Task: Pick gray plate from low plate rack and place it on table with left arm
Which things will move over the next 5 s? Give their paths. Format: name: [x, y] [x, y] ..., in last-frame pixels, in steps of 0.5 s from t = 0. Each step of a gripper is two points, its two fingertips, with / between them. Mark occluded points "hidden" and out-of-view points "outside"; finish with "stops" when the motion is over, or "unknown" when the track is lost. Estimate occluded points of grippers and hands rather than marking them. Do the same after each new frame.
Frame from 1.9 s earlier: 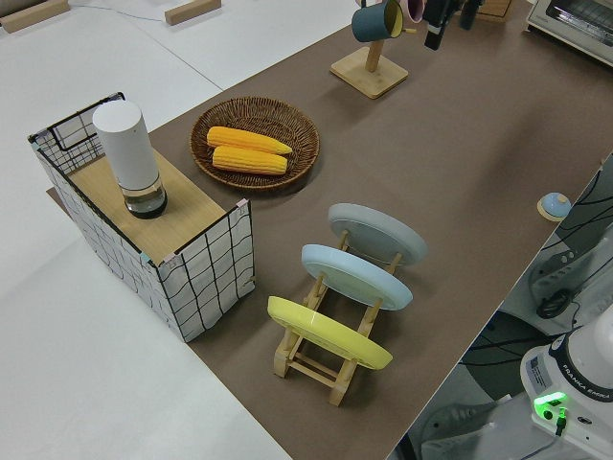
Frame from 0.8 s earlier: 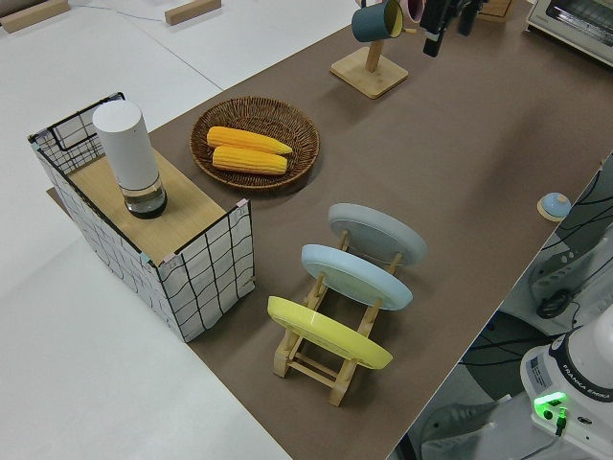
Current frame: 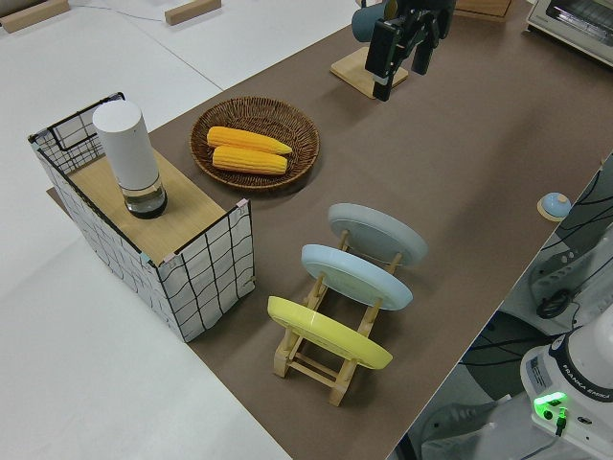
gray plate: [377, 235] [377, 235] [377, 235] [377, 235] [377, 235] [377, 235] [378, 234] [379, 233] [379, 232] [382, 222] [385, 213]
black robot gripper: [380, 99]/[419, 73] [367, 131]/[404, 104] [354, 163]/[389, 134] [346, 195]/[380, 165] [344, 218]/[378, 188] [346, 234]/[378, 203] [350, 232]/[375, 208] [355, 229]/[371, 212] [360, 226]/[368, 217] [363, 215]/[371, 206] [366, 204]/[374, 195]

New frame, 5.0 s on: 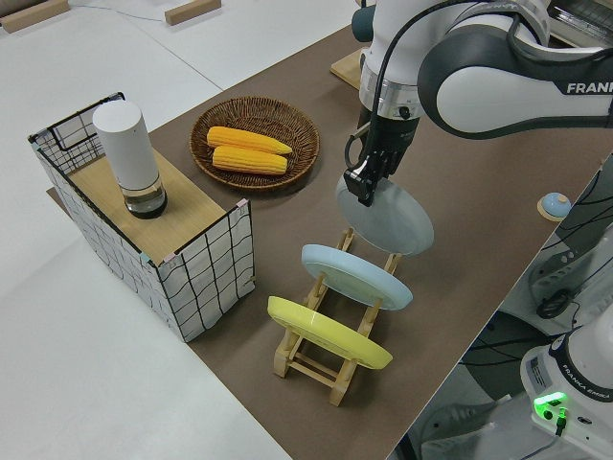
gray plate: [385, 213] [392, 201] [408, 178] [428, 151] hidden hidden hidden hidden hidden hidden hidden
black robot gripper: [366, 204]/[374, 195] [373, 188]/[380, 179] [390, 166]/[397, 157] [411, 144]/[417, 135] [410, 156]/[416, 147] [409, 168]/[415, 159] [409, 179]/[414, 170] [408, 188]/[413, 180] [412, 193]/[417, 184] [408, 196]/[418, 182] [400, 198]/[416, 176]

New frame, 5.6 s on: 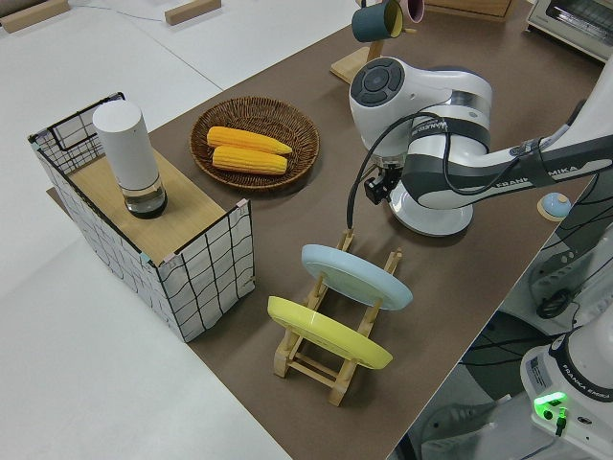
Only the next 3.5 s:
black robot gripper: [389, 200]/[415, 168] [378, 184]/[408, 149] [381, 143]/[415, 106] [386, 100]/[423, 62] [390, 74]/[430, 40] [394, 61]/[436, 39] [390, 56]/[434, 39] [381, 57]/[426, 40]

